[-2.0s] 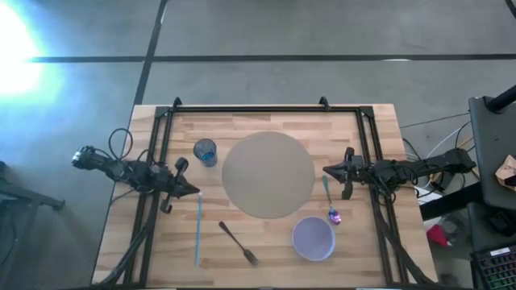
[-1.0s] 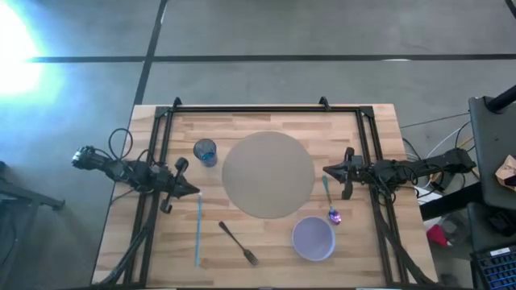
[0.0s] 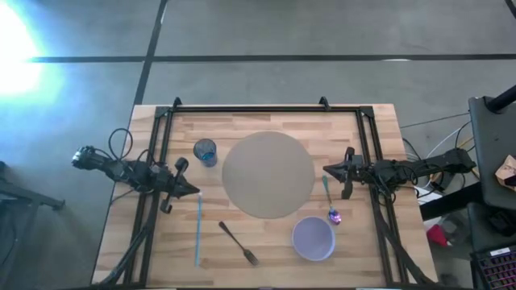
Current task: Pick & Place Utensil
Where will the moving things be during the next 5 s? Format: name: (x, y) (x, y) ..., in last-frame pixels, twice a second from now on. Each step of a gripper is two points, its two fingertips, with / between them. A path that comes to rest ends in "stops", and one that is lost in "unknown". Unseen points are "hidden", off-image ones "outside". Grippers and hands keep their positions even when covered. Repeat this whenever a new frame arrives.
robot's right gripper: (323, 168)/(323, 168) (323, 167)/(323, 167) (325, 165)/(325, 160) (334, 157)/(335, 148) (329, 158)/(331, 149) (317, 186)/(319, 177) (314, 207)/(314, 195) (311, 217)/(310, 206) (310, 222)/(309, 210) (309, 223)/(308, 214) (310, 220)/(310, 220)

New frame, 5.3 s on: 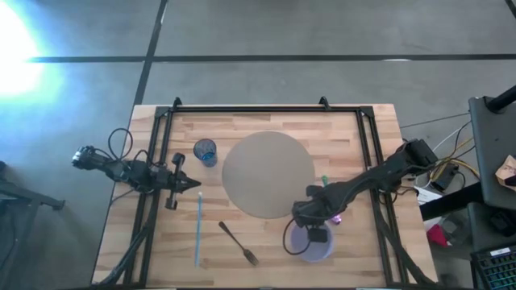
purple bowl: (311, 239) (296, 224) (275, 183) (276, 157) (274, 163) (272, 170) (268, 173) (267, 174) (269, 175) stops
robot's right gripper: (309, 219)/(309, 219) (299, 201)/(299, 201) (283, 163)/(284, 163) (294, 141)/(294, 141) (291, 150)/(291, 150) (286, 161)/(287, 160) (278, 163)/(278, 162) stops

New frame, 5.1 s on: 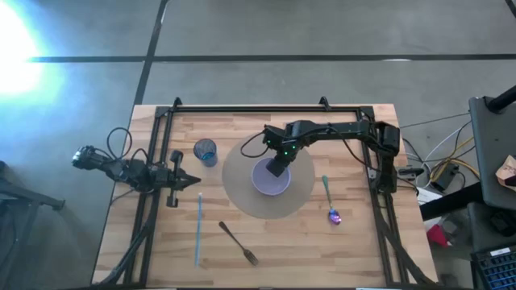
robot's left gripper: (201, 182)/(201, 182) (201, 182)/(201, 182) (201, 182)/(201, 182) (201, 182)/(201, 182) (201, 167)/(201, 175) (197, 159)/(198, 169) (200, 156)/(201, 167) (196, 153)/(198, 164) (200, 154)/(201, 164) (205, 155)/(206, 164) (206, 154)/(207, 163)
robot's right gripper: (281, 164)/(281, 164) (281, 165)/(281, 165) (279, 167)/(282, 163) (279, 160)/(283, 155) (283, 164)/(285, 157) (298, 169)/(298, 161) (305, 169)/(306, 162) (299, 165)/(300, 159) stops

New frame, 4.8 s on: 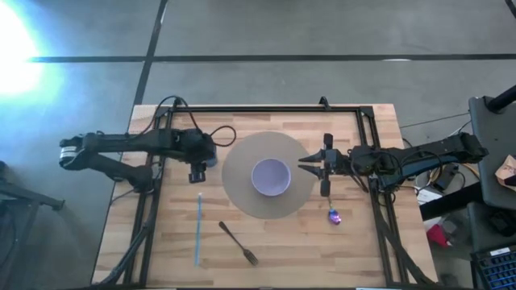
blue translucent cup: (206, 152) (206, 152) (206, 152) (211, 149) (232, 134) (239, 138) (238, 148) stops
robot's left gripper: (206, 154)/(207, 163) (207, 155)/(208, 164) (208, 160)/(208, 162) (211, 158)/(211, 158) (230, 143)/(230, 143) (237, 145)/(237, 145) (233, 156)/(233, 156) stops

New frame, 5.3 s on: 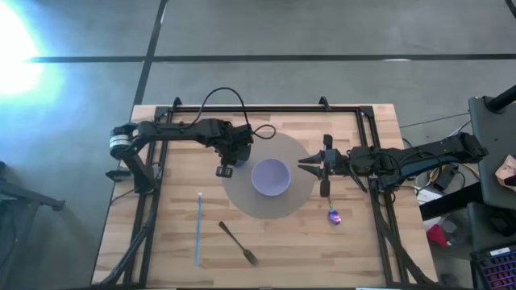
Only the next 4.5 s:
robot's left gripper: (235, 158)/(235, 161) (234, 153)/(232, 163) (235, 146)/(234, 156) (231, 144)/(229, 155) (229, 156)/(227, 167) (227, 172)/(224, 183) stops
robot's right gripper: (298, 165)/(299, 162) (298, 165)/(299, 161) (298, 165)/(299, 162) (309, 165)/(310, 160) (326, 174)/(329, 170) (327, 191)/(329, 188) (325, 197)/(328, 194) (328, 202)/(333, 197) stops

